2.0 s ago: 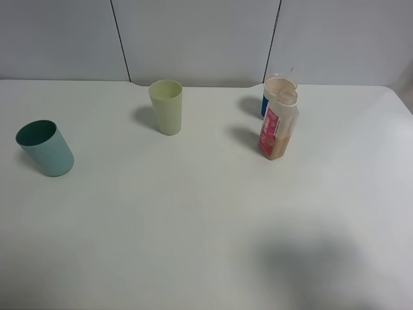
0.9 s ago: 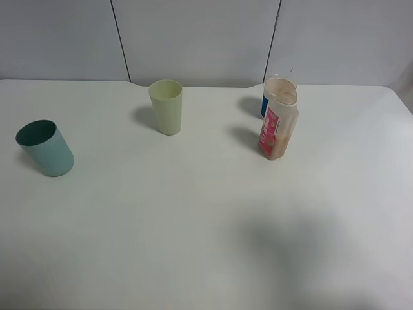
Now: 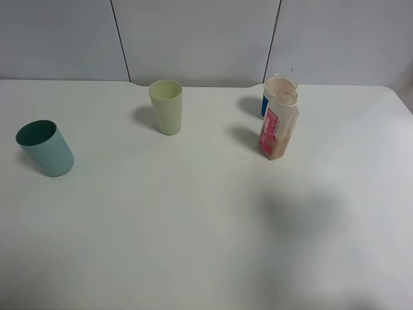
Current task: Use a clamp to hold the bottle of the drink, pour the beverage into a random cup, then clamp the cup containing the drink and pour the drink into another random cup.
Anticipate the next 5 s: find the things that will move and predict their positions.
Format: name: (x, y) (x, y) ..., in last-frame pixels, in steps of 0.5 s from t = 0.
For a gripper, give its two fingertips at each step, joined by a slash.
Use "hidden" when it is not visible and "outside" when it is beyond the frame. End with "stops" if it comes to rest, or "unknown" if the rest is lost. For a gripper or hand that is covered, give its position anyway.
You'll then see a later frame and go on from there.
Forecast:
black robot gripper: outside (402, 148)/(412, 147) (361, 155)/(412, 136) (326, 157)/(387, 132) (312, 150)/(369, 126) (298, 155)/(352, 132) (293, 151)/(344, 129) (280, 152)/(328, 129) (270, 155)/(317, 130) (263, 151)/(309, 128) (257, 144)/(303, 122)

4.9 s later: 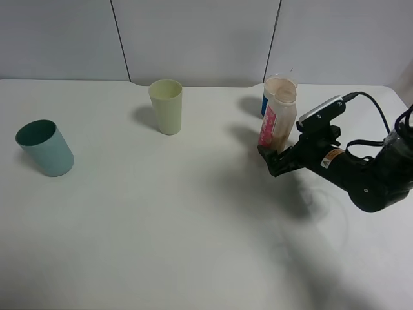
clear drink bottle with pink label: (277, 123) (277, 123) (277, 123) (277, 123) (275, 123) (274, 123) (276, 121) (279, 113) (280, 99) (278, 90) (276, 81)
black robot gripper: (258, 146)/(304, 123) (254, 138)/(301, 118) (250, 136)/(297, 116) (248, 136)/(294, 117) (253, 138)/(290, 123) (257, 139)/(287, 128) (258, 138)/(288, 126) (259, 131)/(290, 120) (259, 117)/(291, 107) (256, 111)/(289, 102) (253, 105)/(287, 96)

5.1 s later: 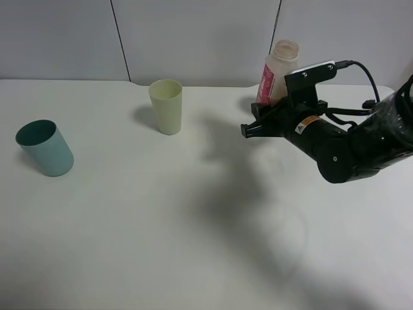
clear drink bottle with pink label: (276, 79) (261, 56) (255, 54) (236, 43) (229, 49) (225, 39) (217, 44) (204, 43) (194, 52) (189, 57) (188, 61)
black robot gripper: (253, 104)/(286, 95) (242, 87)/(275, 76) (240, 85)/(271, 73) (226, 75)/(254, 61) (221, 79)/(247, 65) (220, 68)/(244, 54) (216, 70)/(236, 52) (203, 68)/(222, 48) (195, 74)/(212, 52) (193, 78)/(208, 55) (193, 80)/(206, 56)

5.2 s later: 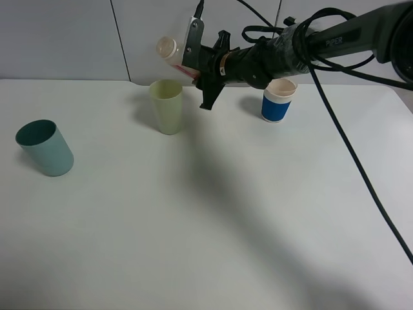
clear drink bottle with pink label: (188, 62) (189, 65) (189, 63) (190, 62) (190, 62) (191, 66) (194, 67) (196, 65) (198, 65) stops
black robot gripper: (194, 81)/(206, 56) (196, 83)/(206, 57) (197, 81)/(204, 54) (199, 79)/(203, 52) (200, 78)/(202, 51) (201, 81)/(201, 53) (205, 81)/(202, 54) (208, 78)/(204, 51) (210, 78)/(205, 50) (211, 77)/(205, 50) (213, 75)/(206, 48)

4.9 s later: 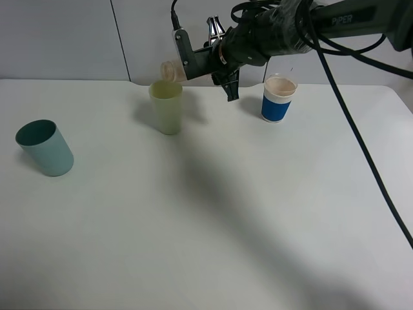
clear drink bottle with pink label: (201, 65) (201, 57) (203, 59) (203, 60) (203, 60) (204, 59) (206, 57) stops
black robot gripper: (213, 76)/(206, 50) (215, 68)/(207, 41) (219, 69)/(208, 43) (219, 69)/(208, 43) (219, 69)/(208, 43) (220, 68)/(208, 41) (222, 66)/(210, 39) (223, 64)/(211, 38) (222, 64)/(210, 37) stops

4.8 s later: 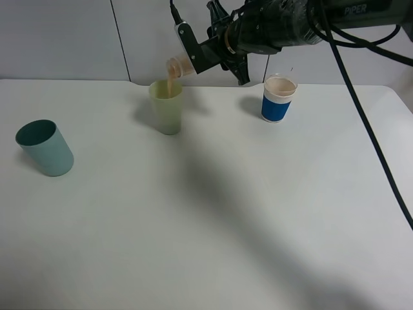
clear drink bottle with pink label: (205, 54) (203, 54) (203, 53) (203, 52) (201, 44) (201, 40) (199, 41) (197, 42) (195, 42) (192, 42) (188, 43)
black robot gripper: (221, 63)/(208, 37) (221, 62)/(207, 36) (220, 61)/(206, 36) (221, 60)/(206, 35) (219, 52)/(204, 27) (220, 47)/(203, 22) (219, 47)/(201, 23) (217, 47)/(198, 24) (215, 47)/(196, 24) (212, 47)/(193, 24) (208, 47)/(188, 25)

